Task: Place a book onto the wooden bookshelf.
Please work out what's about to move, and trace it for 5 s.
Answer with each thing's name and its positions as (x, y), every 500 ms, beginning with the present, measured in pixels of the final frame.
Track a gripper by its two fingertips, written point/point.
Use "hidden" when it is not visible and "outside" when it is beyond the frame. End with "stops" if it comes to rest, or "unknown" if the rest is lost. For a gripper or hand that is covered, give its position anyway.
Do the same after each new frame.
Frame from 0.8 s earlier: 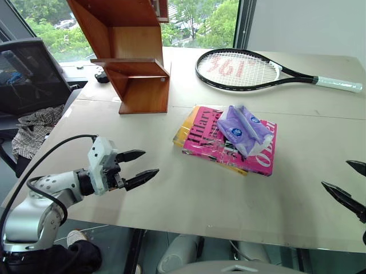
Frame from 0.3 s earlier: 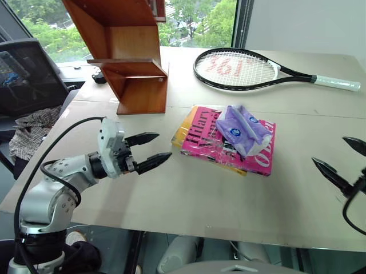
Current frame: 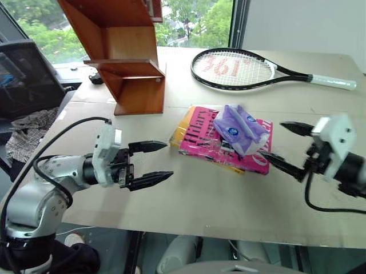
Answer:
purple tissue pack: (241, 130) (244, 129) (291, 138) (323, 144) (323, 145) (323, 145) (326, 146) (330, 148) (333, 150) (336, 152) (336, 152)
pink book: (226, 139) (226, 139) (225, 139) (225, 138) (225, 138) (214, 138) (207, 139) (209, 140) (212, 139) (215, 139) (214, 135)
left gripper: (168, 144)/(174, 172) (169, 143)/(175, 172) (200, 138)/(206, 170) (212, 139)/(217, 170) (189, 148)/(196, 175) (171, 154)/(182, 180) (164, 162)/(177, 181) (171, 157)/(182, 174) (185, 144)/(193, 163) (195, 136)/(200, 155) (192, 138)/(195, 150)
right gripper: (279, 123)/(258, 151) (259, 126)/(251, 137) (299, 136)/(296, 144) (325, 136)/(313, 147) (292, 137)/(283, 144) (260, 138)/(259, 142) (263, 140)/(258, 147) (276, 146)/(268, 162) (286, 152)/(277, 183) (289, 152)/(279, 191) (284, 147)/(273, 187)

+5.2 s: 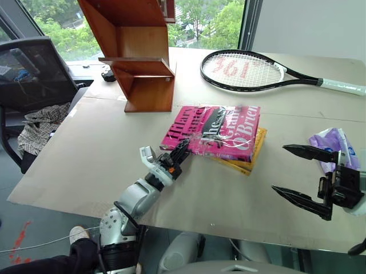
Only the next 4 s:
purple tissue pack: (335, 152) (333, 152) (329, 150) (325, 147) (321, 145) (317, 143) (318, 143) (320, 143) (322, 143)
pink book: (212, 132) (201, 82) (210, 23) (176, 20) (150, 31) (124, 41) (121, 48) (120, 49) (123, 50)
left gripper: (189, 139)/(192, 148) (181, 92)/(183, 100) (188, 31)/(185, 26) (167, 20)/(164, 20) (148, 27)/(146, 33) (129, 34)/(129, 46) (144, 62)/(148, 75) (167, 90)/(176, 106) (180, 127)/(192, 143)
right gripper: (282, 147)/(271, 186) (309, 111)/(285, 138) (334, 92)/(311, 124) (333, 84)/(310, 117) (331, 77)/(306, 112) (329, 70)/(302, 106) (324, 87)/(297, 119) (317, 110)/(290, 139) (312, 142)/(288, 166)

